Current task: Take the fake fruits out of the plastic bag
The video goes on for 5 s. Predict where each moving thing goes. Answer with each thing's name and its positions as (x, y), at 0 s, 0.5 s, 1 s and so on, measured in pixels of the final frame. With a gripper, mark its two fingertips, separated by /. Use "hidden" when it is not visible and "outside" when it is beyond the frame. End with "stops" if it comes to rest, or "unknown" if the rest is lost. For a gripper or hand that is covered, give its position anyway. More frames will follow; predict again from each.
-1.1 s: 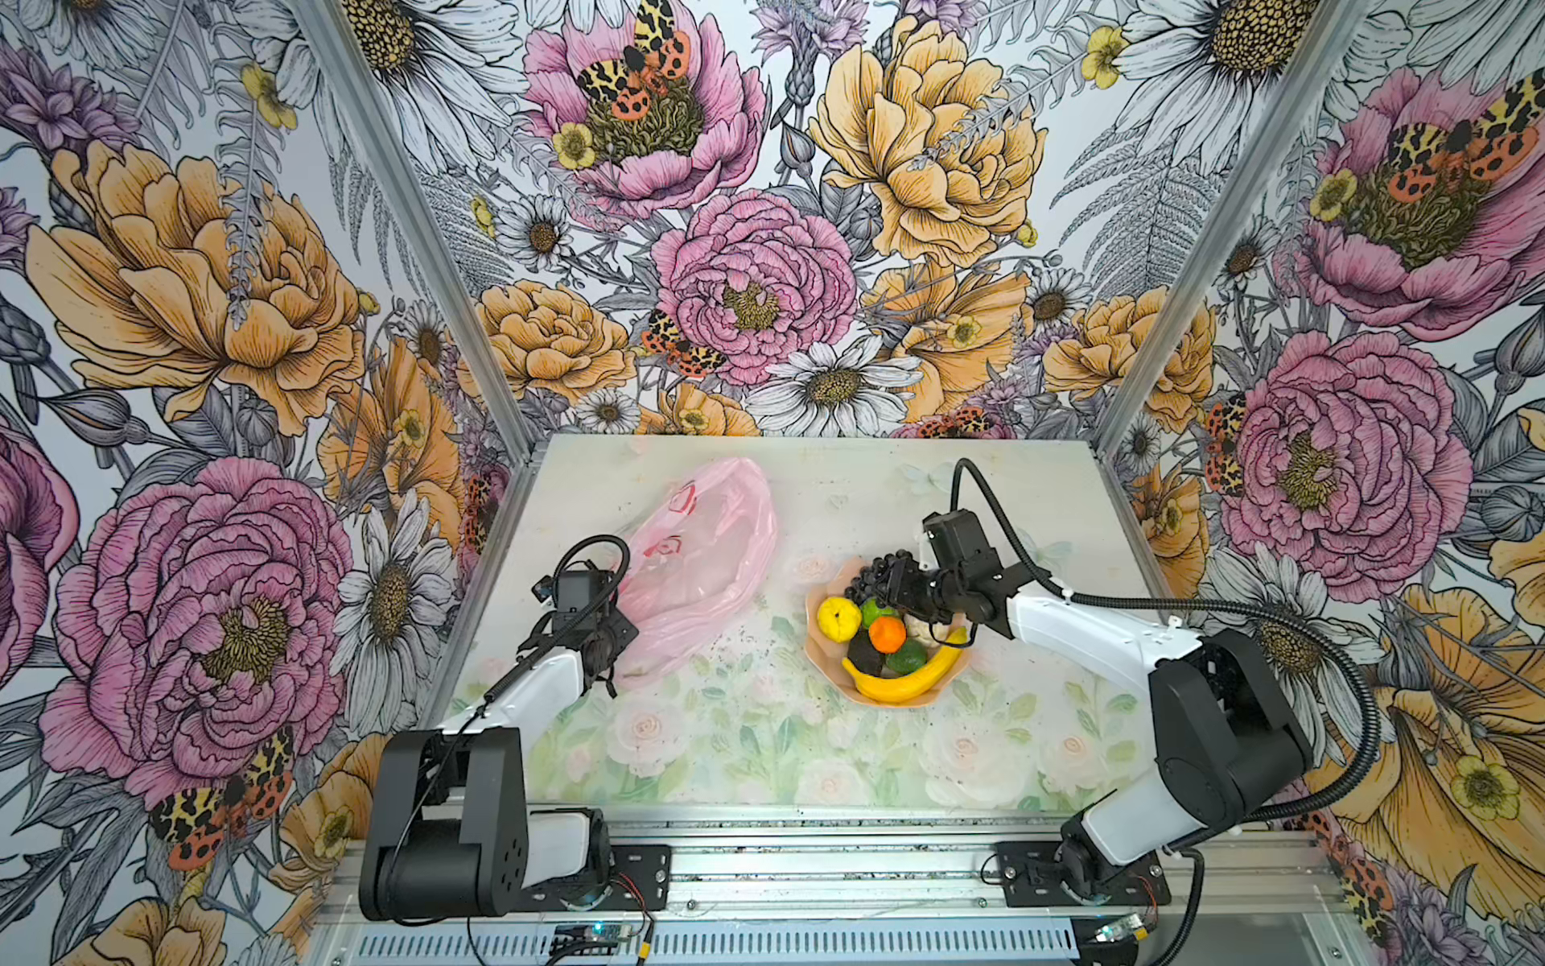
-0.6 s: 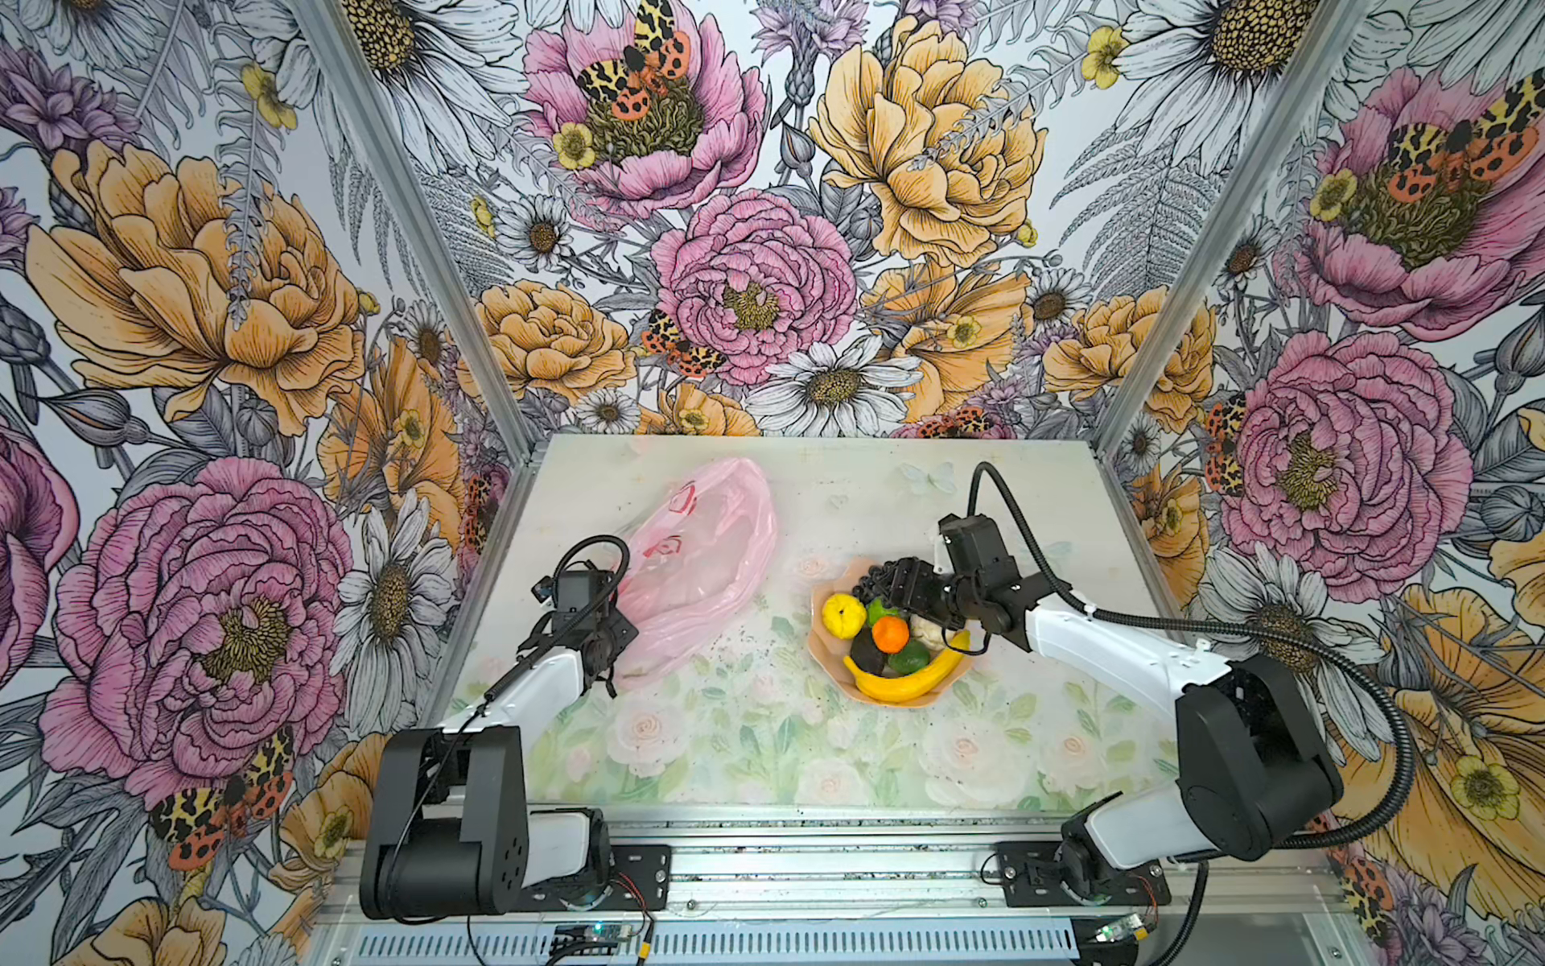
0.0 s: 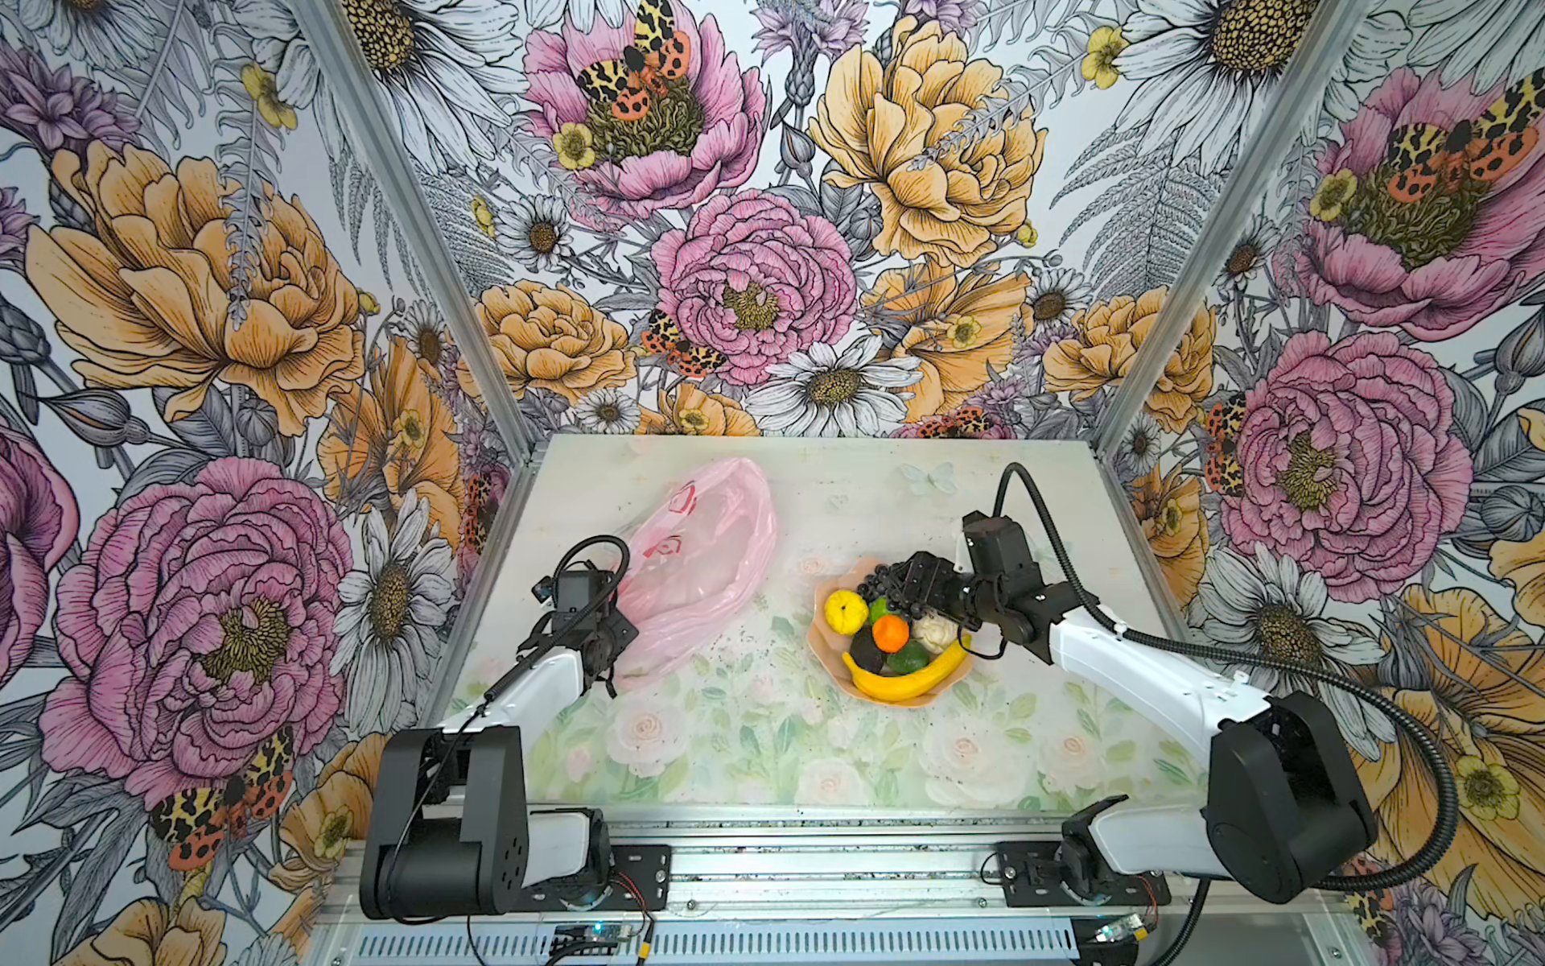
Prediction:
pink plastic bag: (695, 565) (743, 544) (823, 508) (840, 500) (840, 500) (839, 500) (835, 499) (830, 491) stops
peach-colored fruit bowl: (891, 633) (891, 633) (891, 633) (891, 633) (891, 633) (888, 632) (868, 627) (841, 618) (828, 613) stops
dark grape bunch: (896, 587) (898, 587) (898, 587) (898, 587) (898, 587) (896, 586) (877, 581) (849, 573) (835, 570) stops
yellow banana: (910, 679) (910, 679) (910, 679) (910, 679) (910, 679) (907, 678) (883, 675) (859, 664) stops
round yellow fruit: (845, 611) (845, 611) (845, 611) (845, 611) (845, 611) (843, 610) (824, 605) (796, 599) (782, 597) stops
small orange: (891, 633) (891, 633) (891, 633) (891, 633) (891, 633) (888, 632) (868, 627) (841, 618) (828, 613) stops
cream-colored fruit: (934, 628) (934, 628) (934, 628) (934, 628) (934, 628) (932, 627) (911, 619) (884, 609) (872, 604) stops
robot's left gripper: (608, 637)/(608, 636) (652, 599)/(652, 598) (748, 514)/(748, 514) (744, 480)/(772, 479) (724, 491)/(771, 484) (680, 527)/(736, 513) (639, 562)/(692, 537) (604, 586)/(656, 555) (588, 588)/(640, 554) (530, 599)/(588, 559) (523, 600)/(581, 565)
robot's right gripper: (893, 575)/(935, 596) (938, 558)/(984, 589) (968, 579)/(1013, 613) (944, 614)/(994, 643) (935, 635)/(986, 663) (911, 634)/(960, 660) (888, 628)/(937, 651) (851, 613)/(899, 632) (866, 610)/(915, 629) (949, 578)/(1008, 592) (1026, 571)/(1093, 586)

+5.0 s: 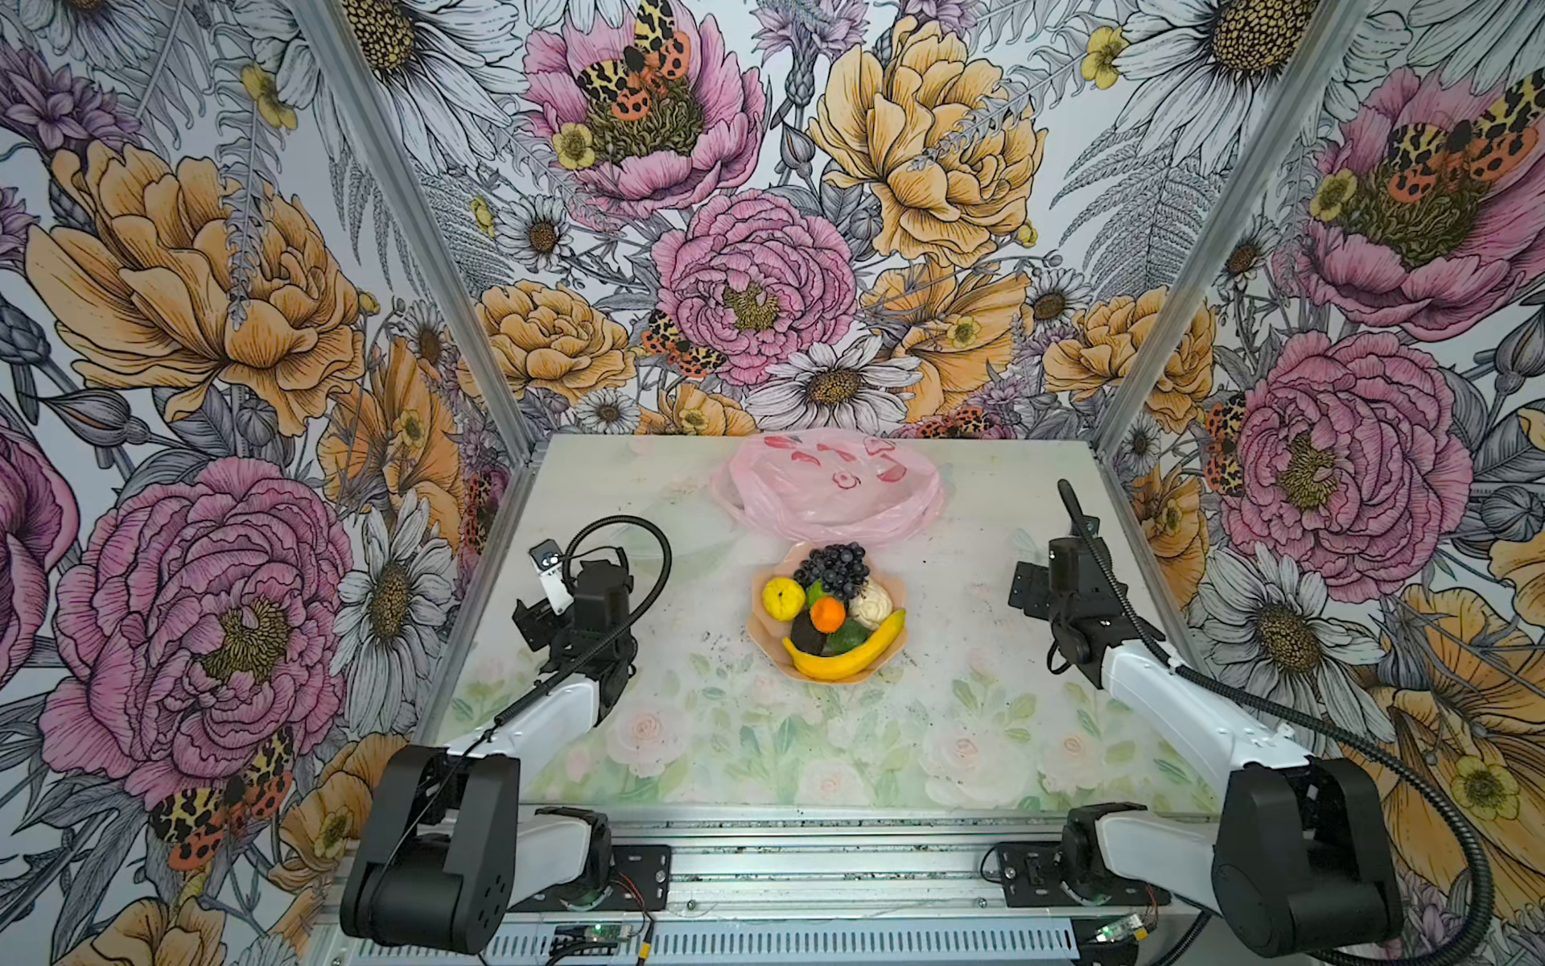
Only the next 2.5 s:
robot's left gripper: (524, 600)/(582, 566) (545, 575)/(605, 553) (567, 573)/(627, 560) stops
robot's right gripper: (1027, 575)/(1094, 589) (1023, 578)/(1087, 588) (1006, 559)/(1068, 561) stops

